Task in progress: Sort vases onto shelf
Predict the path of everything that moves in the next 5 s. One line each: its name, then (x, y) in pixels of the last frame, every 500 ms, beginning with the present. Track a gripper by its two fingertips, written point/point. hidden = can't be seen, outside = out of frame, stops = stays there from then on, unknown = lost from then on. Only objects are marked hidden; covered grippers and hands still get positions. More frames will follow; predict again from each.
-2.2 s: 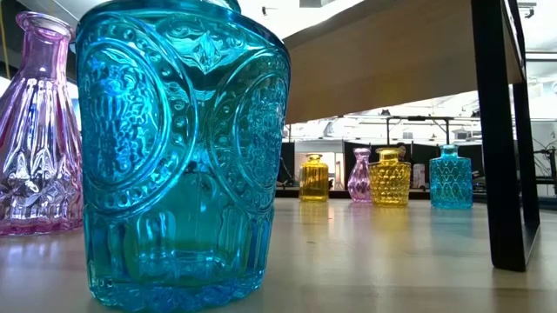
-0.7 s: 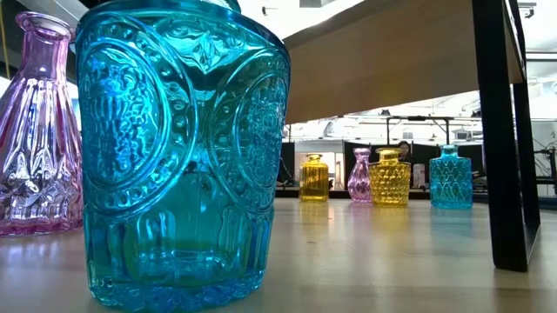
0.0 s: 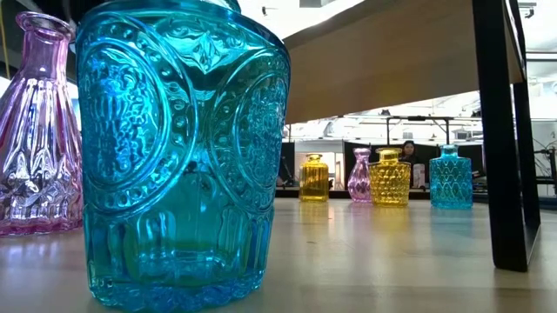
pink ribbed glass vase: (40, 129) (40, 128) (40, 128) (36, 126) (91, 16) (97, 3) hidden hidden (285, 3) (288, 13) (293, 19)
left gripper: (21, 17)/(91, 21) (24, 28)/(83, 31) (26, 38)/(75, 42) (24, 35)/(68, 39) outside outside outside outside outside outside outside

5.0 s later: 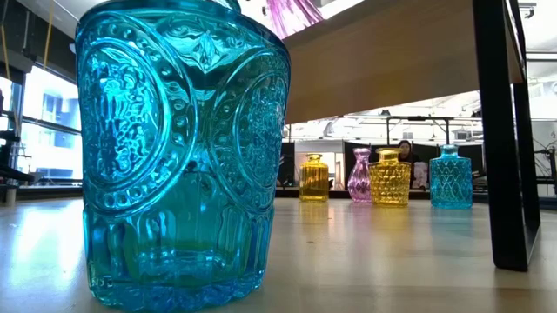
pink ribbed glass vase: (293, 19) (295, 19) (299, 18) (307, 17) stops

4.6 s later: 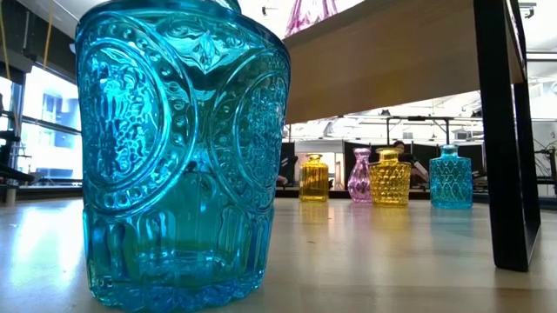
pink ribbed glass vase: (312, 17) (312, 17) (312, 17) (312, 17) (312, 17) (312, 17) (312, 17) (312, 17) (320, 14) (334, 11) (353, 9)

